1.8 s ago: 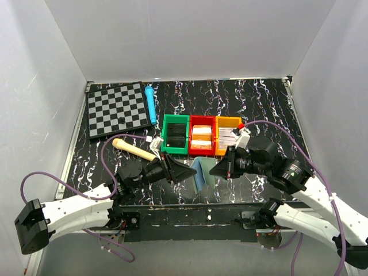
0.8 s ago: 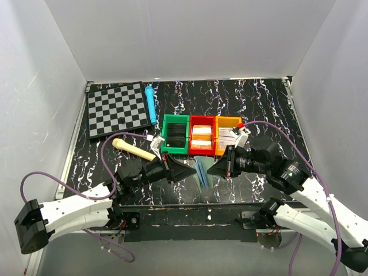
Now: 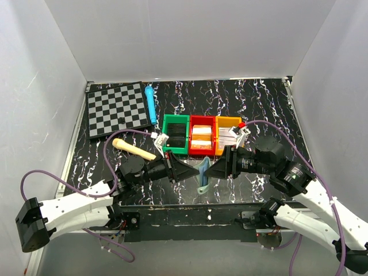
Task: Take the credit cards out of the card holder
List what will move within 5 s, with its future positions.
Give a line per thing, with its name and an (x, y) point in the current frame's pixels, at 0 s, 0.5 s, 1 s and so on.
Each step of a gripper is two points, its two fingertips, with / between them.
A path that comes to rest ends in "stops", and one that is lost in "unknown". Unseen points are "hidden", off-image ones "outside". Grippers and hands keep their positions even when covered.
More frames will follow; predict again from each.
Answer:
pale green card holder: (203, 175) (203, 174) (203, 174) (207, 172) (210, 173) (210, 173) (207, 174) (204, 172) (203, 171) stops
robot's left gripper: (199, 171)/(199, 171) (200, 169)/(200, 170) (198, 169)/(198, 169) (197, 166)/(200, 169) (198, 165)/(204, 168) (203, 164)/(211, 166) (206, 168)/(207, 168) (203, 166)/(204, 166) (200, 163)/(201, 163) stops
robot's right gripper: (204, 172)/(209, 171) (205, 172)/(207, 171) (209, 172)/(209, 172) (212, 172)/(212, 172) (221, 170)/(221, 170) (220, 171)/(220, 171) (219, 173)/(219, 173) (212, 174)/(216, 174) (213, 175)/(215, 175) stops

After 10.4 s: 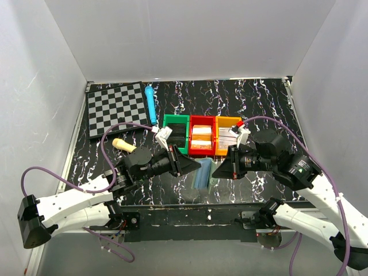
robot's left gripper: (200, 164)/(201, 164) (200, 165)/(202, 166) (200, 165)/(201, 166) (200, 164)/(201, 164) (201, 164)/(201, 164) (202, 165)/(202, 165) (197, 165)/(201, 168) (194, 169)/(203, 172) (200, 171)/(206, 173) (197, 173)/(198, 174) (198, 176)/(200, 176)
robot's right gripper: (212, 174)/(212, 174) (212, 174)/(212, 174) (212, 174)/(212, 174) (210, 174)/(214, 173) (208, 173)/(214, 170) (209, 172)/(215, 169) (212, 172)/(212, 172) (215, 175)/(215, 175) (215, 174)/(215, 174) (210, 175)/(217, 174) (217, 171)/(226, 170)

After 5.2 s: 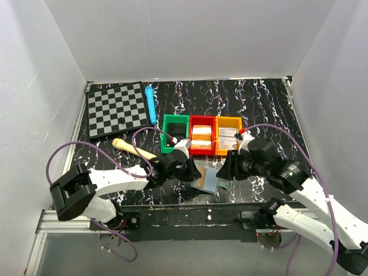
pale green card holder: (208, 178) (204, 178) (202, 179) (202, 178) (202, 178) (200, 179) stops
robot's left gripper: (199, 174)/(201, 174) (195, 175)/(196, 174) (189, 177)/(197, 175) (177, 176)/(187, 174) (186, 162)/(193, 161) (190, 176)/(195, 175) (185, 181)/(190, 180) (185, 180)/(192, 178) (183, 181)/(190, 179) stops
robot's right gripper: (217, 174)/(224, 173) (209, 172)/(211, 172) (205, 179)/(207, 179) (205, 180)/(207, 180) (205, 180)/(207, 180) (205, 180)/(207, 180) (206, 181)/(209, 181) (200, 170)/(203, 170) (200, 175)/(201, 175) (198, 177)/(199, 178) (195, 177)/(196, 177)

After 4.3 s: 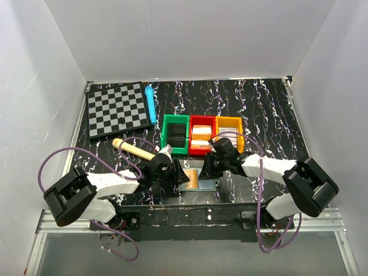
robot's left gripper: (181, 181)/(188, 179) (181, 181)/(188, 179) (181, 181)/(188, 179) (176, 182)/(184, 180) (172, 179)/(181, 178) (174, 179)/(182, 177) (172, 179)/(180, 178) (174, 175)/(182, 174) (176, 178)/(182, 177) stops
robot's right gripper: (199, 177)/(200, 178) (196, 177)/(197, 177) (195, 178)/(195, 178) (194, 178)/(194, 178) (193, 178)/(194, 178) (189, 176)/(191, 176) stops

